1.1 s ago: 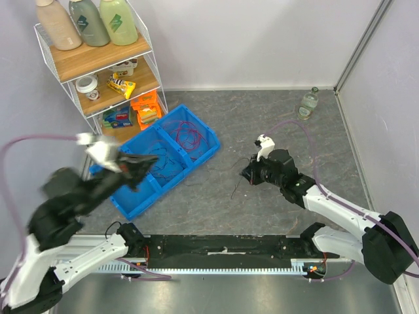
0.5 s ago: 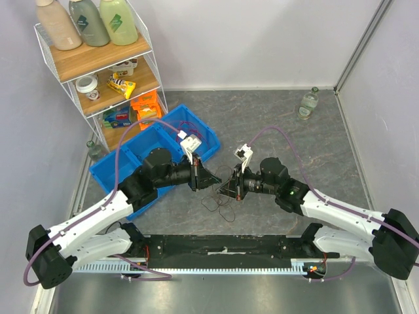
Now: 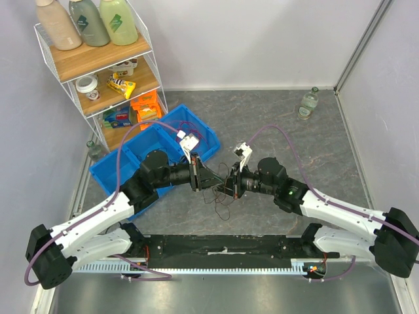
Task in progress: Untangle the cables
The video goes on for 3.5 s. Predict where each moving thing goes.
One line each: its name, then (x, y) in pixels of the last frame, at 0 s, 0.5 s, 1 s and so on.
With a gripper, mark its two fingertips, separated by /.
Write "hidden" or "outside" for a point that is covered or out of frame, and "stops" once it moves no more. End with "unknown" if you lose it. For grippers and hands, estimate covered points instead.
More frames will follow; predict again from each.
thin dark brown cable: (219, 195) (216, 200) (213, 200) (219, 198) (161, 169) hidden hidden (133, 188)
robot's left gripper: (225, 180)/(225, 180) (225, 179)/(226, 181) (227, 181)/(228, 181) (226, 181)/(226, 181) (164, 154)/(164, 154) (134, 158)/(134, 158) (122, 167)/(122, 167) (118, 161)/(135, 148)
robot's right gripper: (214, 188)/(214, 188) (214, 187)/(214, 187) (214, 187)/(214, 187) (214, 187)/(215, 186) (232, 176)/(251, 168) (235, 177)/(254, 169) (235, 178)/(254, 171) (247, 172)/(268, 167)

